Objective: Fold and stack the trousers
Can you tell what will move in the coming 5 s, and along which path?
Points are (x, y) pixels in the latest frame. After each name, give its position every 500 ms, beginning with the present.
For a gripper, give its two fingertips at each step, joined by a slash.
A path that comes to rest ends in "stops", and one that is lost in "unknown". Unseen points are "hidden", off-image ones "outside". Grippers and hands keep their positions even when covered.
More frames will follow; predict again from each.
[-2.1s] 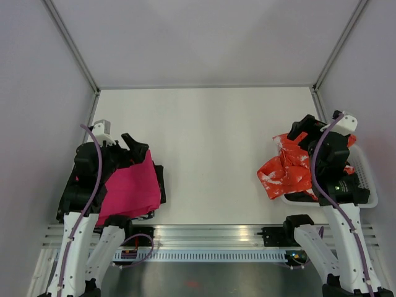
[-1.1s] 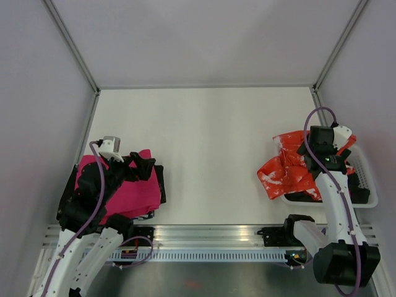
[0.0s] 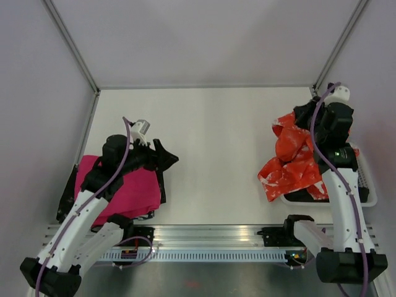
red and white tie-dye trousers: (302, 158) (255, 161) (225, 173) (225, 173) (221, 158) (210, 146) (206, 158) (207, 158) (209, 157) (236, 146) (229, 168)
robot's left gripper: (164, 155)/(178, 158) (197, 139)/(209, 134) (176, 147)/(190, 143) (195, 175)/(211, 177) (206, 167)/(206, 167) (178, 108)/(178, 108) (151, 146)/(172, 146) (150, 159)/(168, 152) (170, 158)/(185, 148) (171, 142)/(185, 132) (163, 143)/(179, 134)
robot's right gripper: (294, 108)/(294, 108) (225, 121)/(225, 121) (239, 141)/(260, 139) (225, 151)/(243, 151) (227, 134)/(227, 134) (216, 175)/(223, 173) (214, 131)/(231, 133) (194, 145)/(207, 144) (205, 142)/(205, 142) (212, 118)/(215, 118) (220, 122)/(241, 120)

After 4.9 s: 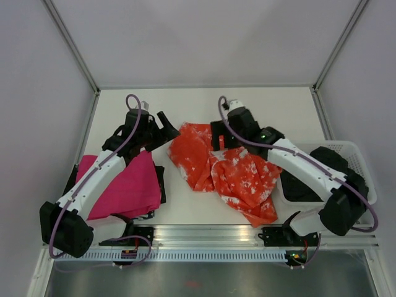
red and white tie-dye trousers: (228, 168) (233, 166) (233, 166) (233, 166) (234, 161) (233, 158) (225, 132) (203, 94) (217, 123) (217, 124) (219, 135)
robot's left gripper: (163, 142)/(179, 133) (166, 148)/(183, 141) (169, 152)/(185, 146) (178, 147)/(195, 141) (173, 137)/(190, 132) (183, 133)/(193, 131) (144, 89)/(144, 89) (57, 66)/(57, 66) (102, 97)/(102, 97) (95, 95)/(95, 95) (113, 112)/(132, 103)
robot's right gripper: (211, 144)/(231, 139) (254, 120)/(274, 121) (251, 130)/(269, 130) (261, 136)/(261, 136) (259, 115)/(259, 115) (261, 117)/(261, 117) (254, 68)/(254, 68) (275, 48)/(275, 48) (283, 86)/(283, 86) (281, 92)/(281, 92) (281, 102)/(281, 102)

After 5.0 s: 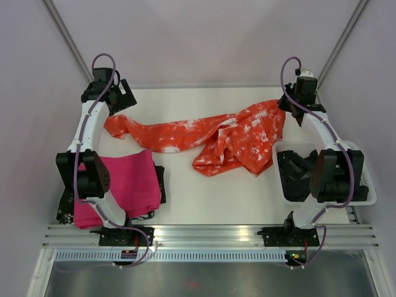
red and white tie-dye trousers: (219, 136) (226, 131) (226, 129) (225, 129) (221, 129) (226, 131) (226, 131) (226, 131) (227, 130) (230, 127) (232, 125)
robot's left gripper: (114, 113)/(132, 104) (106, 138)/(119, 124) (119, 134)/(126, 123) (105, 113)/(105, 113) (78, 111)/(96, 99) (101, 132)/(116, 122) (106, 130)/(122, 119) (110, 123)/(126, 114) (118, 125)/(133, 116) (121, 119)/(135, 109) (119, 120)/(133, 110)
robot's right gripper: (280, 102)/(280, 102) (303, 101)/(303, 101) (297, 98)/(297, 98) (295, 99)/(295, 99) (295, 100)/(295, 100) (298, 101)/(309, 108) (284, 93)/(300, 98) (275, 109)/(292, 113) (276, 113)/(276, 113) (283, 80)/(293, 83) (284, 86)/(301, 92)

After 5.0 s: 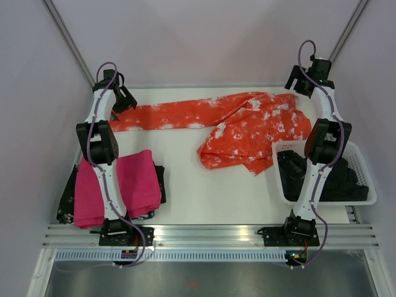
red and white tie-dye trousers: (232, 125) (232, 125) (233, 123) (235, 118) (235, 118) (235, 118) (235, 118) (228, 118) (194, 120) stops
robot's left gripper: (119, 120)/(134, 109) (120, 128)/(133, 117) (126, 121)/(129, 118) (128, 100)/(128, 100) (127, 108)/(140, 98) (191, 130)/(207, 129) (195, 152)/(211, 153) (198, 140)/(198, 140) (153, 78)/(174, 83) (132, 127)/(152, 122) (143, 138)/(160, 132)
robot's right gripper: (285, 87)/(302, 92) (278, 102)/(287, 105) (291, 88)/(291, 88) (294, 78)/(294, 78) (287, 86)/(303, 92) (293, 58)/(312, 64) (272, 81)/(290, 85) (272, 85)/(290, 89) (273, 88)/(291, 93) (256, 109)/(273, 114) (239, 141)/(256, 144)

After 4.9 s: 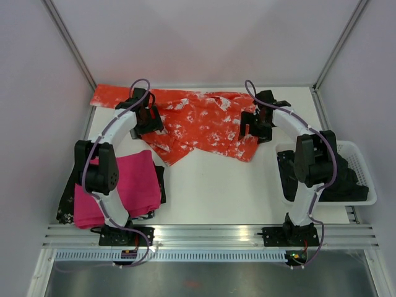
red and white tie-dye trousers: (192, 121) (192, 121) (185, 115) (194, 113) (194, 113) (194, 113) (194, 113) (194, 114) (201, 116) (203, 118) (205, 118)
robot's left gripper: (142, 138)/(160, 131) (151, 137)/(151, 136) (118, 102)/(123, 103) (108, 105)/(129, 102) (109, 139)/(121, 128) (102, 140)/(111, 130) (102, 135)/(102, 135) (87, 115)/(87, 115) (93, 121)/(93, 121) (92, 94)/(106, 86) (143, 95)/(155, 88)
robot's right gripper: (239, 140)/(256, 143) (243, 147)/(251, 148) (252, 137)/(252, 137) (273, 123)/(273, 123) (274, 123)/(274, 123) (274, 124)/(274, 124) (276, 123)/(276, 123) (289, 112)/(289, 112) (300, 118)/(302, 118) (280, 83)/(295, 88) (262, 106)/(277, 110)

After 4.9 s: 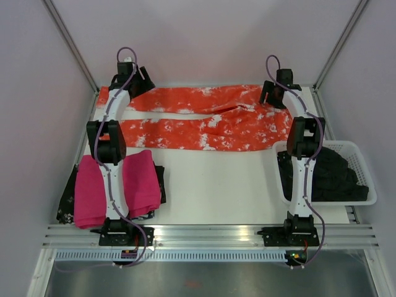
red and white tie-dye trousers: (203, 118) (212, 119) (216, 118) stops
white laundry basket with dark clothes: (324, 173) (324, 173) (324, 173) (324, 173) (324, 173) (324, 173) (325, 175) (327, 180) (329, 184) stops
robot's left gripper: (142, 92)/(153, 86) (139, 98)/(150, 90) (130, 106)/(141, 96) (119, 112)/(125, 100) (123, 104)/(123, 101) (115, 111)/(115, 111) (99, 105)/(107, 90) (98, 119)/(108, 103) (105, 137)/(113, 121) (110, 153)/(116, 138) (114, 147)/(114, 147)
robot's right gripper: (261, 103)/(276, 107) (282, 113)/(298, 117) (285, 103)/(301, 108) (282, 83)/(297, 91) (284, 81)/(298, 90) (289, 92)/(305, 102) (293, 109)/(308, 121) (293, 134)/(306, 147) (296, 143)/(305, 152) (301, 146)/(302, 146) (302, 145)/(302, 145)

